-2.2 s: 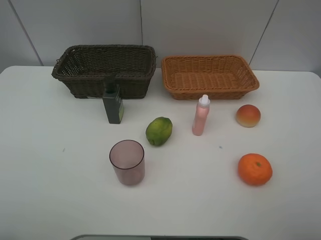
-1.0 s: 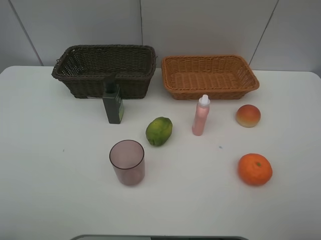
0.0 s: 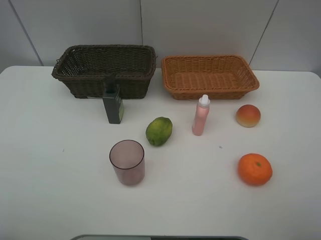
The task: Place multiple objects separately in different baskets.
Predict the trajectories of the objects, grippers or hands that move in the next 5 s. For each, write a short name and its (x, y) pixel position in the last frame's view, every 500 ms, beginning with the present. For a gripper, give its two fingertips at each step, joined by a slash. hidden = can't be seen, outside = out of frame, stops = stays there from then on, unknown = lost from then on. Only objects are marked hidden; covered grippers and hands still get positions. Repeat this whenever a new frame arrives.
black gripper: outside outside outside outside (285, 123)/(315, 124) (255, 117)/(295, 111) (245, 137)/(285, 136) (240, 154)/(280, 160) (233, 164)/(271, 171) (233, 167)/(272, 173) (236, 167)/(271, 172)

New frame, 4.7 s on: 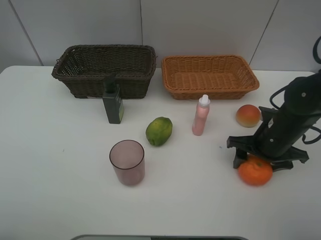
orange: (255, 170) (255, 170) (261, 152) (256, 103) (235, 70) (218, 66) (211, 71) (210, 74) (209, 76) stops
black gripper: (236, 167)/(271, 172) (236, 167)/(271, 172) (239, 153)/(277, 151) (235, 106)/(273, 100) (217, 74)/(249, 67) (204, 69)/(230, 62) (198, 74)/(223, 67) (197, 74)/(222, 69) (194, 71)/(223, 67) (207, 75)/(239, 71) (236, 91)/(271, 87)

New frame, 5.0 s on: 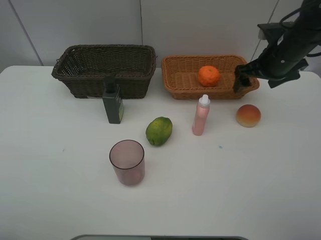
red-yellow peach: (248, 116) (248, 116) (248, 116) (249, 116) (249, 116) (249, 116) (249, 88) (243, 69) (234, 69) (235, 74) (235, 76)
black gripper: (236, 91)/(271, 87) (239, 105)/(273, 100) (235, 115)/(266, 110) (236, 116)/(265, 112) (237, 117)/(263, 113) (238, 119)/(262, 115) (236, 92)/(263, 86) (231, 73)/(257, 66) (223, 72)/(248, 66) (223, 75)/(249, 71) (219, 73)/(250, 69)

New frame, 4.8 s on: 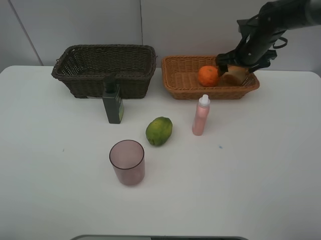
red-yellow peach: (235, 75) (236, 78) (233, 80) (231, 83) stops
black gripper: (220, 76)/(250, 72) (215, 68)/(249, 64) (194, 78)/(231, 70) (174, 87)/(213, 76) (155, 94)/(197, 86) (140, 106)/(182, 106) (138, 116)/(178, 120) (138, 123)/(177, 127) (139, 130)/(177, 133) (144, 131)/(171, 134) (145, 129)/(171, 132)

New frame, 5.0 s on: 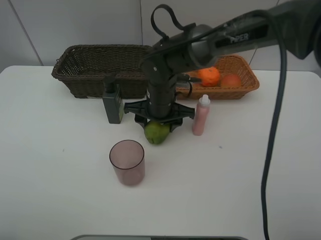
green mango: (157, 130) (162, 95) (181, 64) (194, 57) (187, 66) (181, 74) stops
black gripper: (145, 129)/(171, 131) (149, 97)/(174, 92) (167, 69)/(193, 60) (181, 59)/(205, 52) (177, 65)/(203, 58) (172, 72)/(201, 65) (176, 83)/(208, 79) (183, 96)/(218, 95) (189, 106)/(223, 106) (194, 110)/(219, 109) (199, 115)/(215, 113)

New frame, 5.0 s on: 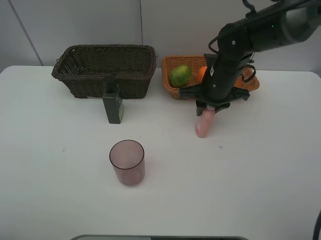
pink bottle with white cap: (206, 119) (200, 107) (172, 75) (144, 43) (134, 48) (133, 63) (140, 72) stops
black gripper: (199, 115)/(215, 113) (191, 104)/(210, 98) (163, 71)/(182, 65) (134, 38)/(154, 33) (126, 45)/(143, 43) (123, 60)/(140, 61) (125, 63)/(156, 63) (150, 65)/(184, 58) (200, 74)/(239, 67) (290, 82)/(307, 78) outside

